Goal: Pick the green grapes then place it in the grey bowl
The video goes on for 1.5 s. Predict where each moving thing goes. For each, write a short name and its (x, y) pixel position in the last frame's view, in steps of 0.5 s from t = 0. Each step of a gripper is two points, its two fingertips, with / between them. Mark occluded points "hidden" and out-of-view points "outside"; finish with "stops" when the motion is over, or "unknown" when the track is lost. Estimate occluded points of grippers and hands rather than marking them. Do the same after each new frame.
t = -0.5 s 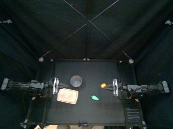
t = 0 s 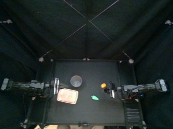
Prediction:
right gripper: (104, 89)/(104, 91) (99, 93)/(100, 98) (95, 96)/(96, 101) (94, 96)/(95, 100)

